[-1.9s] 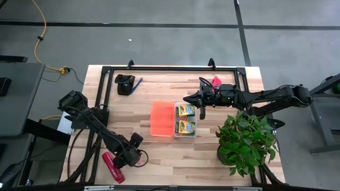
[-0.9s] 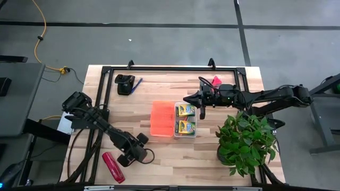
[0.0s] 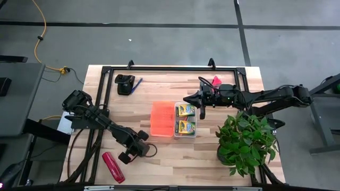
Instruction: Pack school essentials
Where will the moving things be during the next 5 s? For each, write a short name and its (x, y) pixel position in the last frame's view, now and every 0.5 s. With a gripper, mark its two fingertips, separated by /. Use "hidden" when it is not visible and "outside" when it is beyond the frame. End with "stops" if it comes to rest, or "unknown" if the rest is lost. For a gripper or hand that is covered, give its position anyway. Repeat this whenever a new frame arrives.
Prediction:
pink pen: hidden (140, 144) (145, 123) (150, 102) (152, 101) (158, 101) (165, 101) (165, 100) (172, 101) (182, 104) (190, 108)
robot's left gripper: (138, 151)/(137, 152) (139, 144)/(139, 145) (150, 105)/(149, 107) (152, 101)/(151, 102) (151, 100)/(151, 101) (161, 101)/(161, 102) (167, 99)/(167, 101) (167, 99)/(167, 100) (165, 97)/(165, 100) (144, 88)/(143, 93) (139, 89)/(138, 94)
robot's right gripper: (183, 99)/(183, 99) (183, 100)/(183, 100) (183, 98)/(183, 98) (183, 98)/(183, 98) (183, 97)/(183, 97) (168, 100)/(169, 94) (163, 98)/(164, 91) (163, 95)/(163, 95) (165, 98)/(166, 98) (184, 102)/(184, 101) (187, 101)/(187, 101)

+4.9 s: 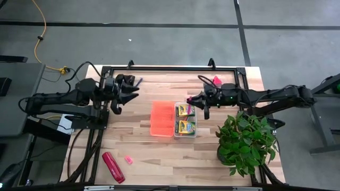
pink pen: (190, 106) (192, 115) (193, 121) stops
robot's left gripper: (139, 89)/(138, 94) (139, 89)/(138, 94) (139, 89)/(138, 94) (139, 89)/(138, 94) (139, 89)/(138, 94) (139, 89)/(138, 94) (139, 88)/(138, 93) (140, 91)/(139, 95) (140, 136)/(137, 141) (132, 154)/(127, 160) (131, 155)/(126, 160)
robot's right gripper: (187, 101)/(187, 101) (189, 106)/(189, 106) (190, 114)/(191, 114) (192, 114)/(193, 114) (193, 113)/(196, 113) (189, 99)/(190, 97) (188, 95)/(189, 90) stops

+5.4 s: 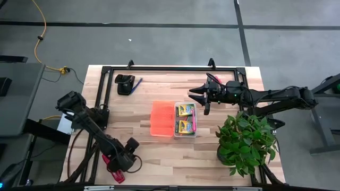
pink eraser: hidden hidden hidden hidden hidden hidden hidden (145, 120) (144, 101) (145, 98) (149, 99)
robot's left gripper: (132, 154)/(127, 160) (134, 153)/(129, 158) (133, 159)/(127, 163) (134, 158)/(128, 161) (133, 159)/(129, 161) (132, 159)/(129, 161) (135, 155)/(132, 158) (145, 131)/(143, 135) (144, 94)/(143, 98) stops

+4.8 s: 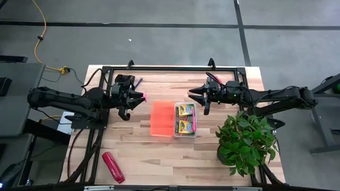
pink eraser: (144, 98) (156, 102) (170, 106) (183, 110) stops
robot's left gripper: (146, 95)/(145, 98) (149, 97)/(149, 100) (171, 103)/(171, 106) (186, 108)/(187, 111) (184, 109)/(184, 112) (184, 108)/(184, 112) (173, 99)/(174, 106) (154, 91)/(155, 97) (132, 86)/(131, 93) stops

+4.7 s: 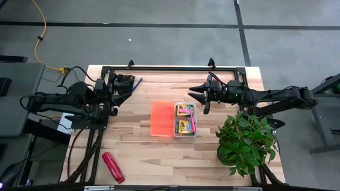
robot's left gripper: (132, 86)/(131, 94) (133, 79)/(134, 85) (146, 66)/(149, 69) (143, 75)/(145, 77) (140, 75)/(143, 78) (139, 77)/(143, 80) (140, 80)/(143, 83) stops
robot's right gripper: (188, 94)/(189, 89) (188, 94)/(188, 94) stops

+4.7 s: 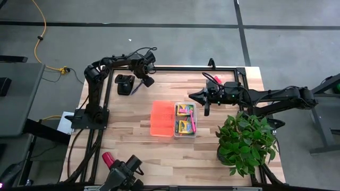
blue pen: (138, 87) (140, 88) (142, 90) (143, 91) (142, 91) (144, 87) (153, 76) (151, 83) (145, 94) (146, 95) (154, 99)
robot's left gripper: (141, 79)/(144, 82) (145, 85)/(148, 88) (144, 85)/(147, 89) (146, 87)/(146, 88) (146, 87)/(146, 88) (145, 88)/(145, 88) (158, 72)/(159, 72) (151, 72)/(151, 73) (144, 88)/(144, 89) (144, 90)/(143, 91) (154, 94)/(154, 95)
robot's right gripper: (189, 96)/(189, 96) (189, 96)/(189, 96) (189, 96)/(189, 96) (189, 96)/(189, 96) (189, 97)/(189, 97) (189, 97)/(189, 97) (189, 97)/(189, 97) (188, 97)/(188, 97) (188, 98)/(188, 98) (188, 97)/(188, 97) (177, 105)/(177, 100)

